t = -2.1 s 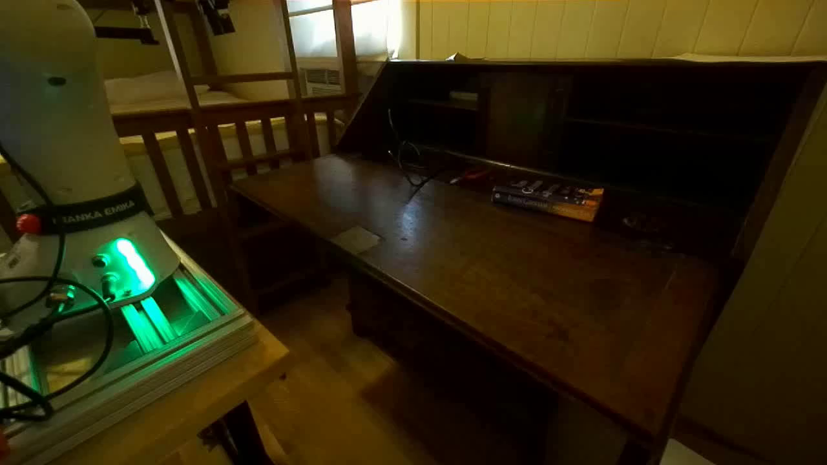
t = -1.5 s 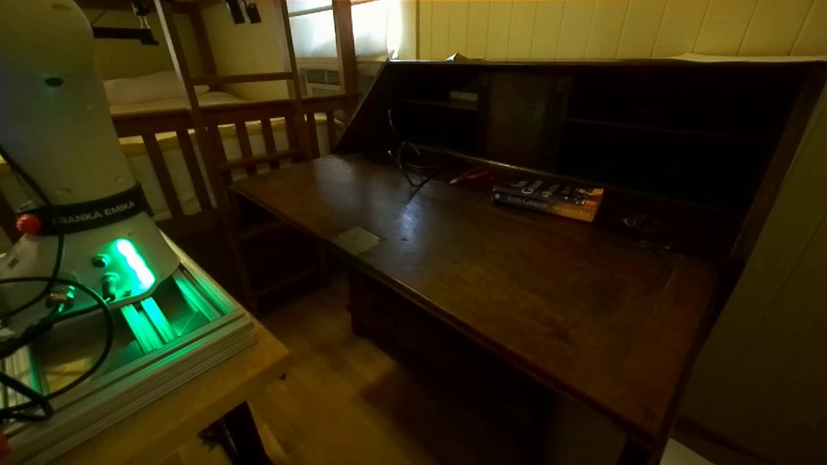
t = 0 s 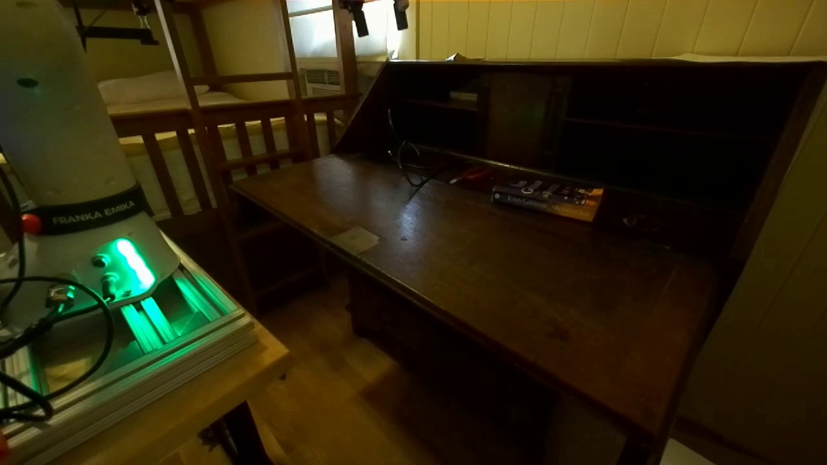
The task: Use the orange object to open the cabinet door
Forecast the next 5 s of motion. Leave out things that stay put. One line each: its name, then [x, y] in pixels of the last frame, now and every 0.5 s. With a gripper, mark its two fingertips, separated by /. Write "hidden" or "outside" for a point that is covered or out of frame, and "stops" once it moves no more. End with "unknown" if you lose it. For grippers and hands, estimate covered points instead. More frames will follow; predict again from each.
orange-handled pliers: [470, 174] [470, 174] [470, 174] [470, 174] [470, 174] [470, 174] [470, 174] [470, 174] [466, 174] [459, 169] [463, 157]
gripper: [405, 30]/[369, 38] [448, 90]/[412, 89] [454, 101]/[420, 97] [479, 112]/[447, 112] [485, 147]/[458, 144] [487, 154]/[461, 151] [482, 172]/[457, 167] [488, 181]/[468, 174] [480, 180]/[466, 175] [476, 173]/[456, 174] [477, 169]/[455, 174]

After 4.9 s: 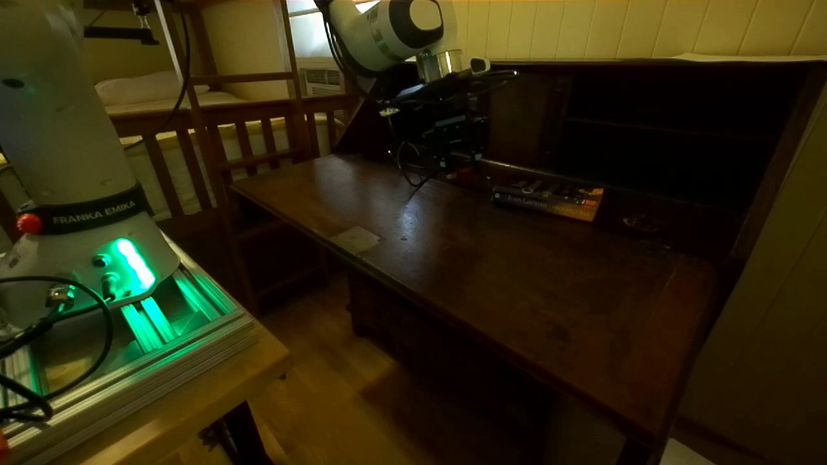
orange-handled pliers: [461, 159] [467, 150] [456, 155] [444, 160] [452, 160] [447, 184] stops
gripper: [475, 172]/[453, 177] [482, 149]/[461, 156] [449, 141]/[429, 144] [449, 161]/[428, 161] [460, 164]/[441, 169] [454, 179]/[437, 186] [458, 171]/[420, 173] [456, 132]/[415, 131] [467, 133]/[429, 130] [468, 139]/[438, 134] [466, 142]/[449, 136]

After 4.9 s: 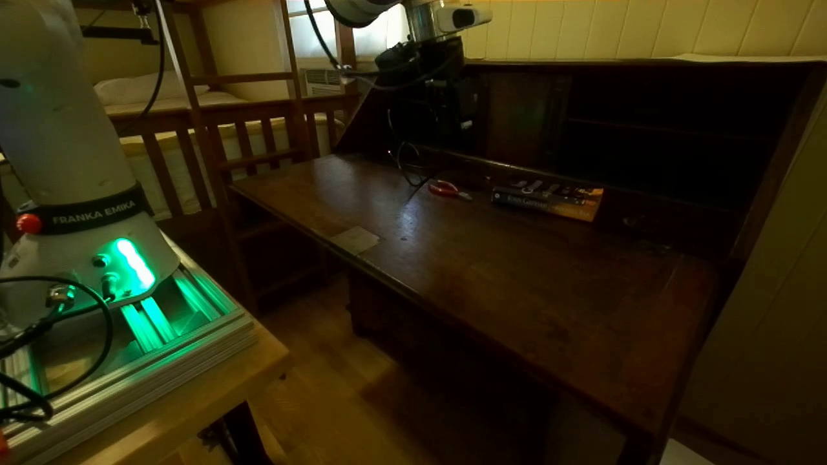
gripper: [466, 141]/[447, 135] [468, 143]/[464, 138] [428, 134]/[435, 137] [411, 148]/[429, 145] [411, 168]/[438, 162] [424, 177]/[450, 169] [427, 186]/[450, 177] [429, 189]/[451, 179] [436, 186]/[447, 182] [433, 184]/[446, 179] [428, 174]/[461, 167]

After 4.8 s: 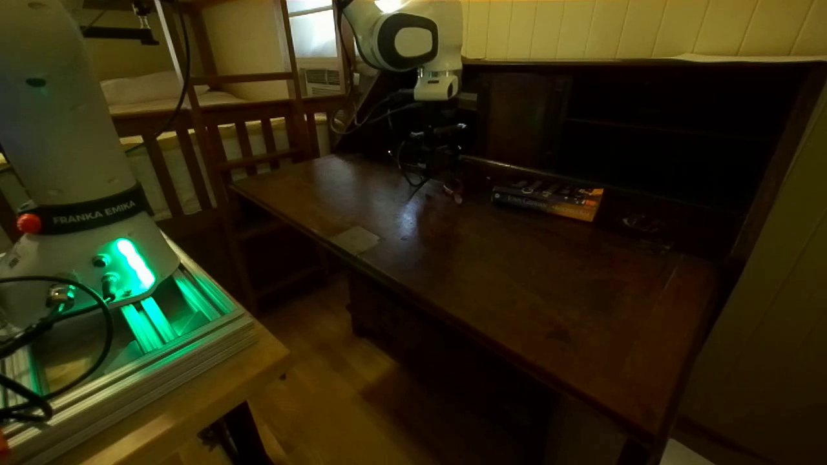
orange-handled pliers: [448, 189] [448, 189] [448, 189] [450, 189] [453, 188] [451, 178] [439, 152] [433, 126] [431, 103] [436, 100] [450, 94]
gripper: [428, 178]/[453, 171] [431, 174]/[467, 169] [431, 179]/[467, 177] [435, 187]/[472, 186] [446, 187]/[468, 187] [441, 183]/[462, 182] [422, 155]/[440, 152] [411, 121]/[423, 119] [417, 103]/[421, 103] [423, 104]/[423, 104] [442, 99]/[440, 96]

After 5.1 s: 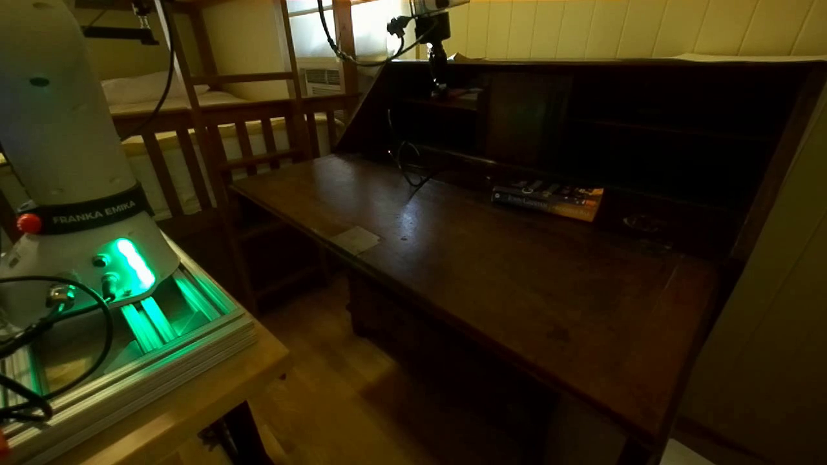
orange-handled pliers: [452, 93] [436, 104] [431, 114] [442, 126] [456, 129] [461, 127] [465, 123] [466, 123] [466, 123] [462, 138] [448, 143]
gripper: [444, 99]/[442, 95] [429, 112]/[422, 104] [425, 119]/[416, 112] [437, 138]/[428, 133] [453, 136]/[442, 132] [458, 134]/[448, 130] [464, 131]/[452, 128] [463, 131]/[451, 128] [466, 129]/[455, 127] [453, 141]/[446, 137] [436, 161]/[434, 155]

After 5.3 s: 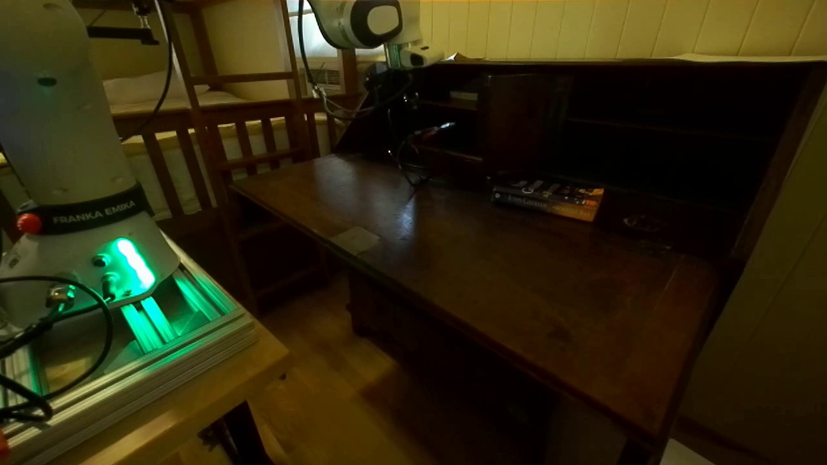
orange-handled pliers: [430, 132] [446, 115] [463, 118] [470, 123] [471, 124] [450, 99] [455, 74] [460, 79] [469, 72] [494, 21] [514, 0]
gripper: [419, 143]/[417, 136] [433, 125]/[431, 116] [450, 125]/[452, 112] [466, 141]/[472, 127] [462, 136]/[466, 123] [435, 111]/[436, 98] [437, 86]/[437, 70] [441, 94]/[442, 77] [455, 89]/[456, 72] [478, 37]/[479, 17] [504, 8]/outside

